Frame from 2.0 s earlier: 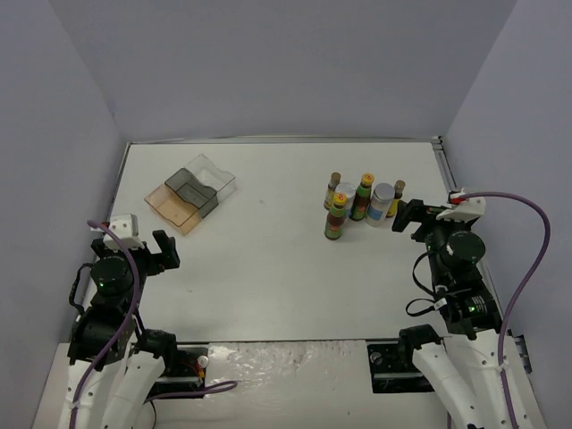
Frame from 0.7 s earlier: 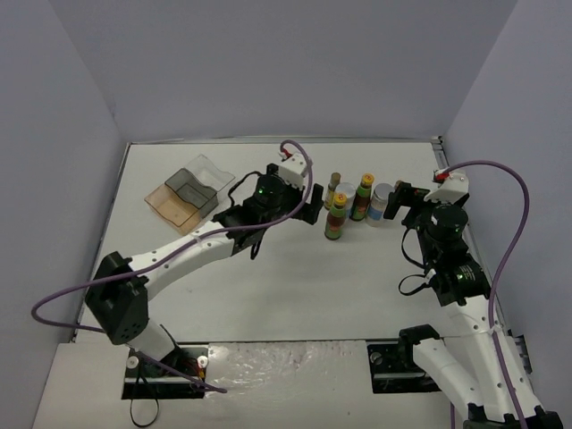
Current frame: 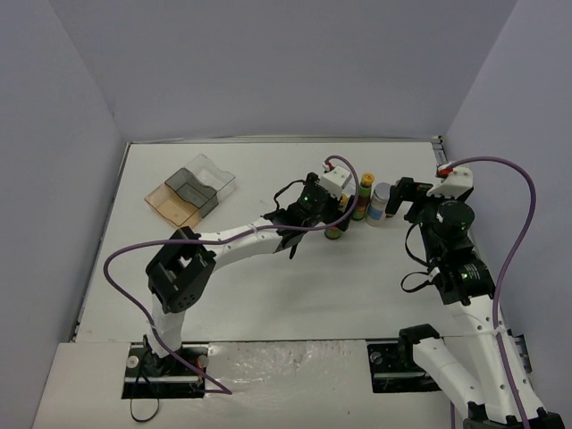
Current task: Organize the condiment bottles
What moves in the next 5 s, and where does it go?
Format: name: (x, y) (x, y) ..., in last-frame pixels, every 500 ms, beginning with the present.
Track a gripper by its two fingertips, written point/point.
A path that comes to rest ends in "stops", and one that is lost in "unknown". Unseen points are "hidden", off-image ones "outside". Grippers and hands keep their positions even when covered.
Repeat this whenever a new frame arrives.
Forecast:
sauce bottle with yellow cap: (335, 217) (335, 217) (325, 213) (266, 192) (208, 155) (200, 147) (203, 155) stops
robot's left gripper: (330, 196)/(356, 212) (333, 200)/(354, 212) (328, 210)/(337, 216) (272, 186)/(282, 189) (201, 139)/(212, 140) (196, 135)/(206, 135) (199, 141)/(209, 141) (195, 142)/(205, 141) (193, 145)/(204, 144) (174, 130)/(204, 128) (179, 180)/(210, 181)
robot's right gripper: (393, 187)/(430, 191) (391, 187)/(428, 191) (392, 188)/(428, 192) (387, 189)/(422, 192) (376, 190)/(410, 191) (373, 190)/(407, 190) (371, 191)/(405, 191) (371, 192)/(405, 191) (366, 194)/(399, 192) (365, 188)/(398, 187) (357, 180)/(385, 181)

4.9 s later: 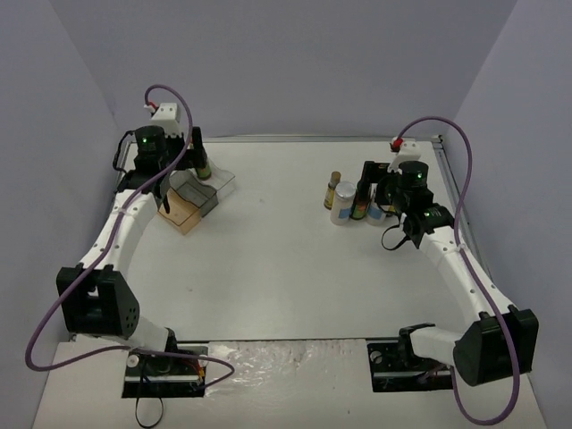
sauce bottle with yellow cap: (362, 198) (362, 198) (362, 198) (362, 198) (367, 206) (335, 225) (281, 232) (263, 229) stops
robot's left gripper: (174, 150)/(205, 150) (187, 219)/(217, 222) (180, 223)/(212, 226) (181, 223)/(212, 227) (182, 223)/(212, 226) (183, 224)/(213, 227) (184, 223)/(215, 226) (184, 223)/(215, 227) (184, 223)/(215, 227) (198, 222)/(228, 228) (239, 213)/(267, 224)
robot's right gripper: (359, 185)/(389, 185) (354, 172)/(379, 172) (353, 179)/(372, 178) (359, 181)/(366, 180) (364, 189)/(372, 189) (343, 204)/(351, 201) (270, 222)/(277, 217) (249, 216)/(256, 211) (240, 218)/(256, 204) (256, 213)/(282, 192) (303, 209)/(335, 192)

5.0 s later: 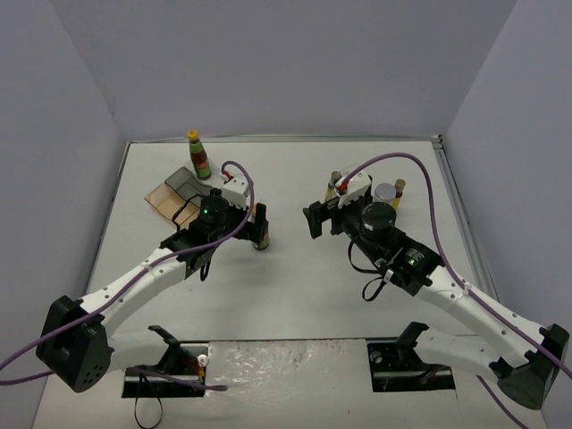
sauce bottle with yellow cap: (259, 227) (258, 227) (239, 197) (214, 160) (212, 159) (214, 161) (214, 169) stops
robot's left gripper: (240, 213)/(268, 223) (256, 211)/(271, 216) (249, 198)/(258, 200) (209, 141)/(219, 141) (204, 143)/(214, 141) (206, 145)/(215, 142) (209, 157)/(218, 155) (201, 159)/(226, 152) (192, 162)/(223, 157) (176, 225)/(208, 227) (164, 227)/(197, 227)
robot's right gripper: (304, 210)/(336, 193) (317, 211)/(350, 196) (324, 207)/(358, 195) (327, 206)/(360, 194) (328, 208)/(361, 195) (327, 209)/(360, 197) (327, 216)/(359, 204) (327, 217)/(359, 205) (329, 214)/(362, 207) (334, 187)/(365, 187) (333, 195)/(349, 194)

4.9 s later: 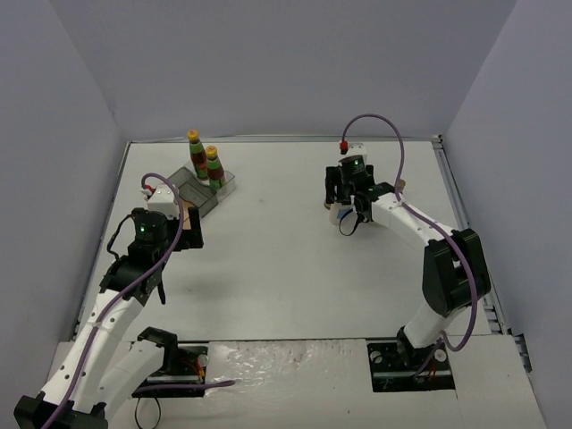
white shaker with blue label: (342, 204) (311, 216) (279, 229) (260, 236) (260, 236) (260, 236) (241, 222) (197, 186) (177, 170) (181, 174) (181, 174)
robot's left gripper: (165, 227)/(199, 227) (163, 227)/(197, 226) (168, 225)/(202, 226) (189, 225)/(220, 228) (240, 213)/(268, 224) (255, 222)/(280, 232) (249, 225)/(265, 229) (175, 165)/(193, 162) stops
robot's right gripper: (332, 194)/(353, 193) (302, 212)/(317, 207) (252, 232)/(265, 221) (251, 233)/(275, 213) (333, 207)/(367, 199) (347, 205)/(382, 200) (351, 203)/(386, 199) (356, 201)/(391, 198) (357, 205)/(391, 201) stops

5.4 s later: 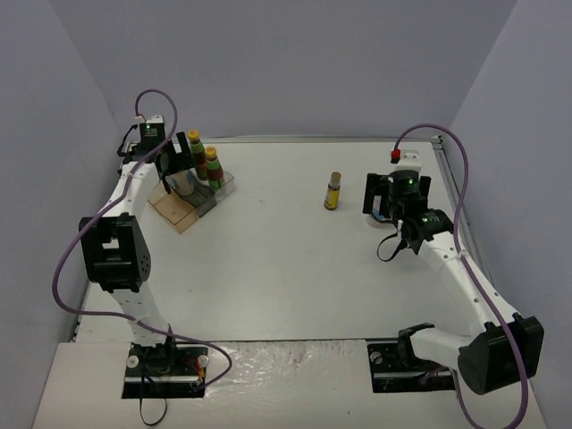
white shaker with blue label: (380, 205) (380, 205) (379, 205) (347, 212) (287, 227) (272, 233) (272, 233) (272, 233) (271, 234) (242, 212) (200, 182)
robot's left gripper: (164, 172)/(192, 164) (170, 208)/(201, 201) (187, 237)/(217, 236) (187, 233)/(217, 233) (185, 232)/(216, 232) (190, 231)/(220, 231) (221, 214)/(250, 219) (266, 215)/(293, 224) (266, 226)/(285, 232) (241, 216)/(257, 219) (185, 165)/(202, 163)
robot's right gripper: (370, 200)/(404, 202) (371, 192)/(401, 197) (373, 195)/(389, 198) (344, 203)/(361, 203) (269, 229)/(283, 220) (259, 237)/(278, 222) (291, 216)/(320, 200) (359, 198)/(394, 196) (361, 202)/(394, 201) stops

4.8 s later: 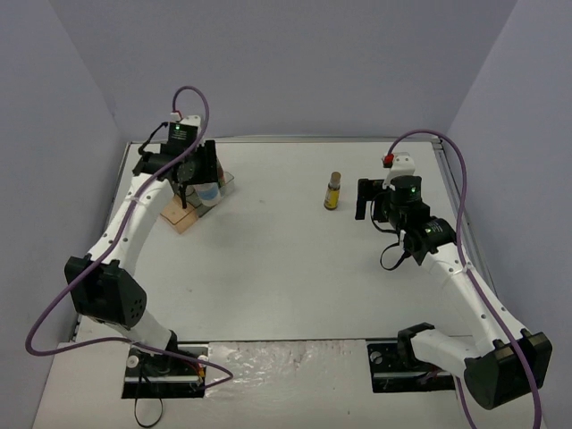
white shaker with blue label: (206, 183) (193, 182) (195, 184) stops
small yellow-label bottle: (333, 191) (333, 191) (333, 191) (333, 191) (333, 191) (322, 194) (276, 225) (258, 239) (256, 240) (256, 240) (233, 233)
robot's left gripper: (199, 178)/(216, 177) (185, 173)/(202, 170) (189, 178)/(205, 176) (186, 184)/(212, 180) (175, 198)/(206, 192) (173, 242)/(204, 238) (179, 239)/(209, 238) (196, 239)/(225, 242) (229, 224)/(257, 231) (242, 230)/(266, 234) (239, 227)/(245, 227)
robot's right gripper: (359, 203)/(392, 201) (358, 205)/(391, 203) (356, 206)/(388, 204) (340, 194)/(371, 192) (324, 182)/(350, 177) (320, 187)/(328, 185) (266, 223)/(273, 217) (244, 244)/(259, 225) (296, 213)/(324, 195) (337, 212)/(369, 201) (339, 214)/(371, 204)

